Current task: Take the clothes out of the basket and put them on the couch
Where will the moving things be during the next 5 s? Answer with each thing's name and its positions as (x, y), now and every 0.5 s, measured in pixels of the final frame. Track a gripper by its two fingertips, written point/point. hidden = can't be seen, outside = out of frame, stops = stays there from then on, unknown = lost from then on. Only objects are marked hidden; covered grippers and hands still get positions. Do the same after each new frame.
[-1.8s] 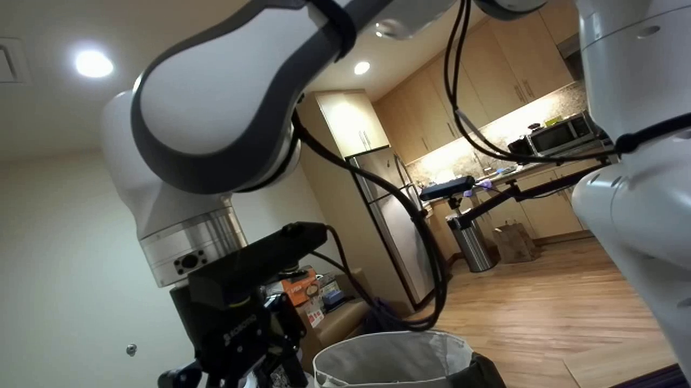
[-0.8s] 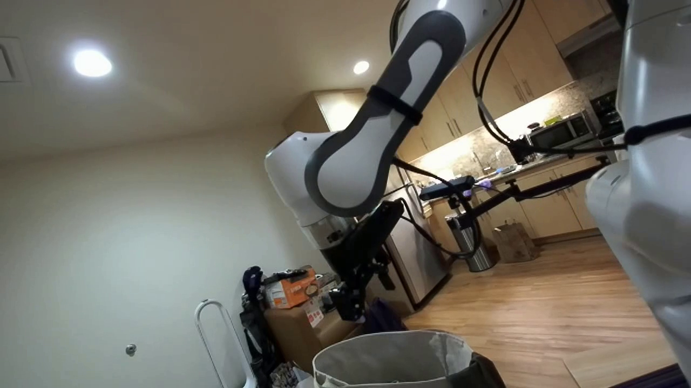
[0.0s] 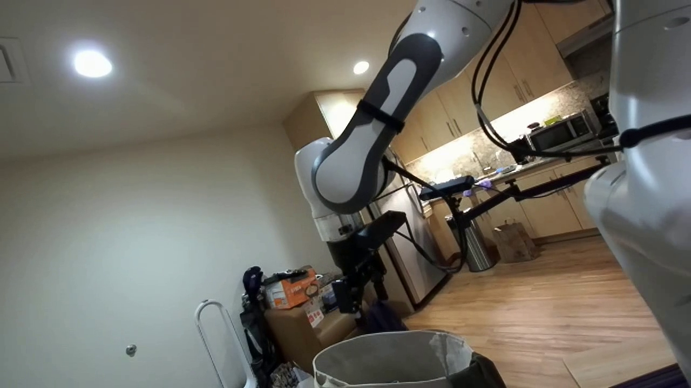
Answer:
gripper: (384, 300)/(365, 326) (408, 306)/(397, 325) (398, 313)/(397, 334) (402, 312)/(402, 335) (403, 314)/(403, 337) (406, 326)/(402, 350) (417, 346)/(416, 371) (428, 355)/(430, 381) (417, 365)/outside (403, 384)/outside (409, 379)/outside

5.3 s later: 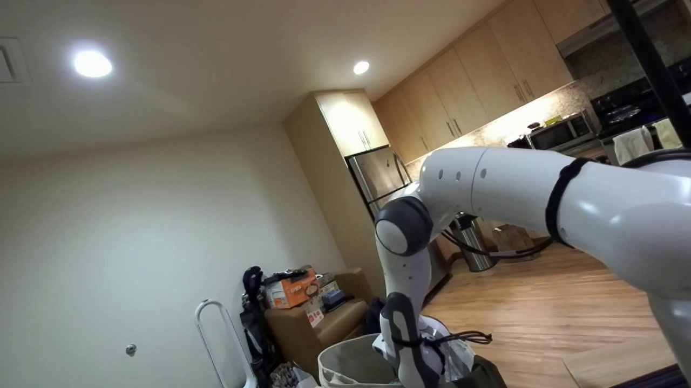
teal garment: hidden hidden (382, 383) (352, 372) (324, 369) (232, 371) (114, 375) hidden hidden hidden hidden
gripper: (408, 387)/outside outside (387, 382)/(387, 384) (337, 354)/(336, 357) (319, 349)/(319, 352) (224, 348)/(224, 351) (72, 372)/(71, 377) outside outside outside outside

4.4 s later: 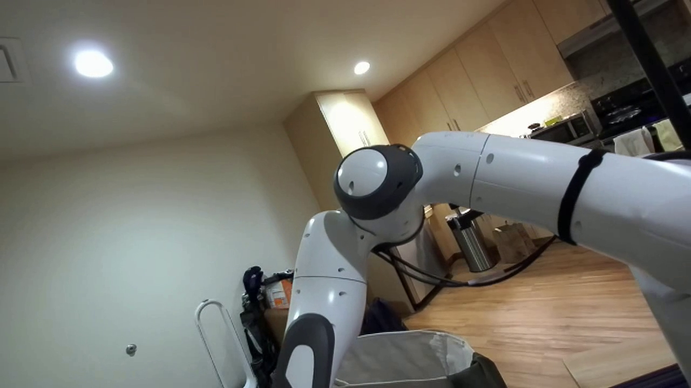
gripper: outside outside outside outside outside (202, 377)/outside (274, 324)/(284, 345) (339, 314)/(348, 334) (346, 328)/(352, 348) (358, 324)/(354, 346) (399, 352)/(389, 374)

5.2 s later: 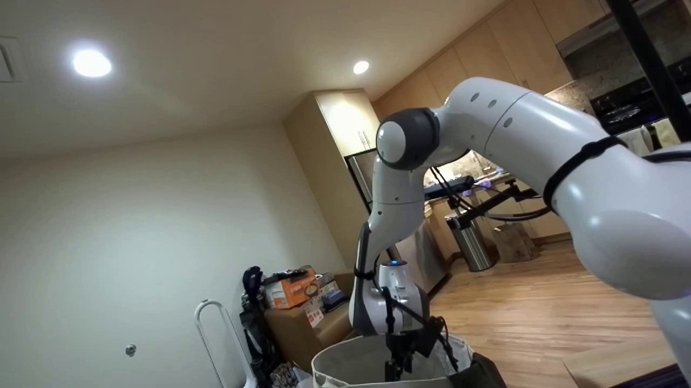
grey plaid shirt: hidden hidden hidden hidden hidden hidden hidden (375, 379) (351, 360) (335, 350) (282, 327)
gripper: (407, 372)/outside (390, 344)/(378, 368) (401, 376)/outside outside outside outside outside (346, 367)/(346, 368) (319, 328)/(318, 330) (289, 309)/(288, 310) (199, 268)/(198, 269)

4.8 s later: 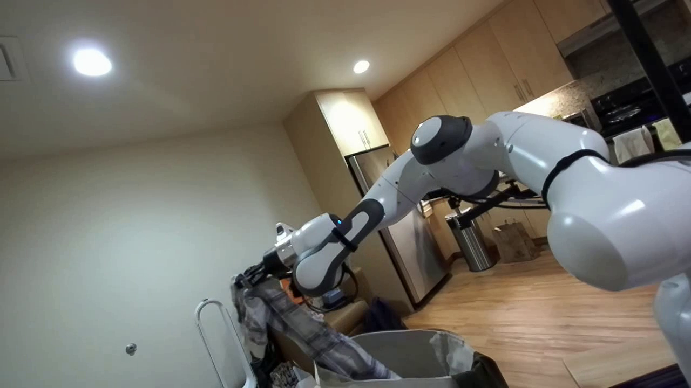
grey plaid shirt: (310, 335) (239, 314) (235, 319) (212, 329) (135, 350) (304, 384) (315, 385) hidden hidden hidden hidden
gripper: (237, 284)/(236, 285) (136, 239)/(135, 240) (132, 242)/(131, 244) (96, 266)/(95, 267) outside outside outside outside stops

